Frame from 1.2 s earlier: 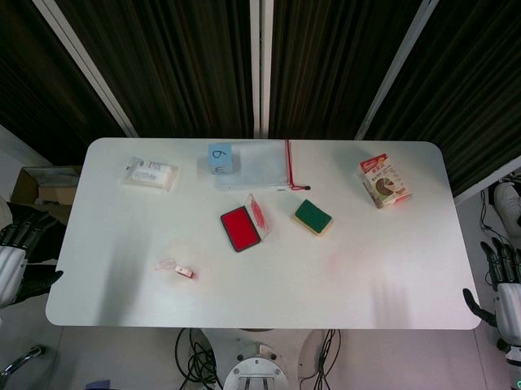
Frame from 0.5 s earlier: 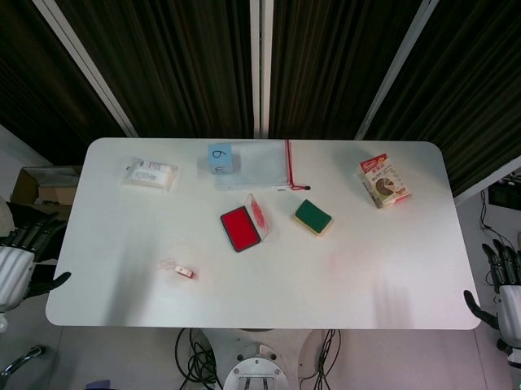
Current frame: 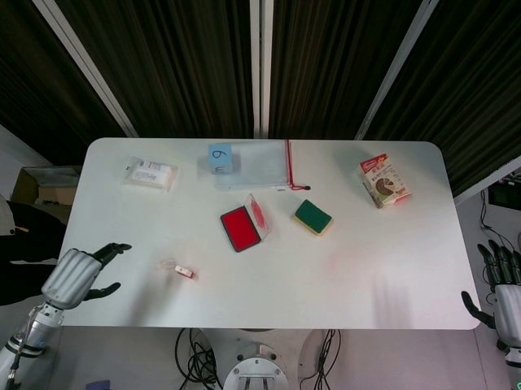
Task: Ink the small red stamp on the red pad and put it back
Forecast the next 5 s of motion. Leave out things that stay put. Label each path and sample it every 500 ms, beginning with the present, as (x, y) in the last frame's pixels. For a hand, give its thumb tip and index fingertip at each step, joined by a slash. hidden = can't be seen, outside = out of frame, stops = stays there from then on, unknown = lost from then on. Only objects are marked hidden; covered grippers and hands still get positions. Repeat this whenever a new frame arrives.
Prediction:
small red and white stamp: (185, 272) (185, 272) (185, 272) (185, 272) (185, 272) (188, 268) (208, 250) (240, 230) (243, 227) (242, 227) (225, 227)
left robot hand: (121, 284)/(131, 246) (171, 287)/(189, 255) (179, 282)/(197, 260) (182, 278)/(190, 266) (183, 275)/(188, 267) (188, 272)/(190, 264) (207, 254)/(209, 244) (240, 235)/(243, 223) (243, 232)/(244, 222) (242, 232)/(244, 221) (225, 232)/(227, 221)
right robot hand: (463, 292)/(479, 245) (470, 294)/(487, 247) (474, 295)/(491, 248) (478, 296)/(494, 249) (478, 296)/(494, 249) (477, 296)/(493, 249) (476, 296)/(492, 249) (480, 297)/(497, 249) stops

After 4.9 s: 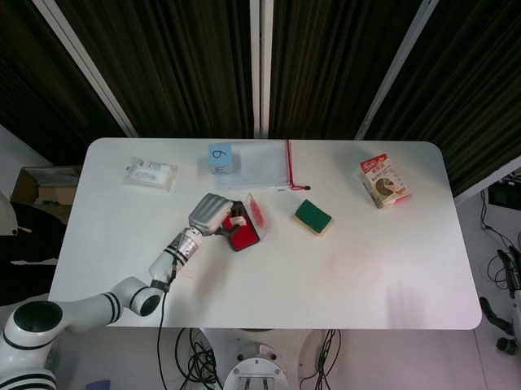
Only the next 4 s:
small red and white stamp: (238, 221) (176, 249) (167, 262) (167, 263) (166, 264) (166, 265) (167, 265) (167, 270) (167, 270)
left robot hand: (238, 226)/(240, 214) (175, 254)/(177, 245) (165, 267)/(167, 258) (165, 268)/(167, 258) (164, 268)/(167, 259) (164, 270)/(171, 257) (164, 273)/(174, 253) (163, 274)/(174, 255) (138, 268)/(140, 237)
right robot hand: (482, 297)/(498, 249) (473, 297)/(487, 249) (473, 298)/(486, 250) (473, 298)/(486, 251) (472, 298)/(485, 251) (472, 298)/(485, 251) (473, 298)/(486, 250) (474, 299)/(487, 251) (479, 300)/(495, 253)

